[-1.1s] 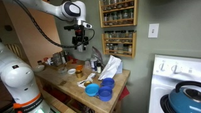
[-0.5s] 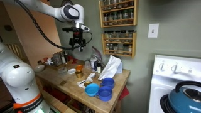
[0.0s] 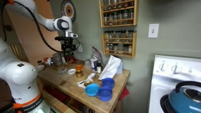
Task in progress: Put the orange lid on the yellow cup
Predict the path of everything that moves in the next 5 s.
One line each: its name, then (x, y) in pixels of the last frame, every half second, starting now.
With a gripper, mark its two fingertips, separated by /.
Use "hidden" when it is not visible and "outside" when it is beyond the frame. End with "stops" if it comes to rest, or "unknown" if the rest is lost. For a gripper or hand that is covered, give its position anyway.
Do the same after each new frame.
orange lid: (79, 67) (79, 67) (79, 67) (79, 67) (79, 67) (79, 67) (79, 67) (79, 67) (79, 66) (79, 63) (80, 62)
gripper: (73, 55)/(66, 54) (75, 56)/(68, 56) (76, 58)/(72, 57) (77, 62)/(75, 60) (76, 62)/(75, 60) (78, 64)/(76, 62) (79, 66)/(79, 65) (79, 66)/(79, 65) (79, 66)/(79, 66) (80, 64)/(80, 63) (80, 62)/(80, 62)

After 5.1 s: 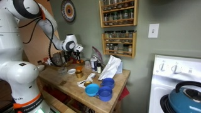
orange lid: (80, 62) (75, 59) (77, 62) (75, 62) (75, 63) (75, 66) (76, 68) (77, 71) (78, 72) stops
gripper: (80, 62)/(80, 62) (76, 60)/(76, 60) (80, 62)/(80, 62) (79, 63)/(79, 62) (79, 63)/(79, 63) (79, 70)/(79, 70) (81, 69)/(80, 69) (81, 70)/(80, 69) (81, 71)/(81, 70) stops

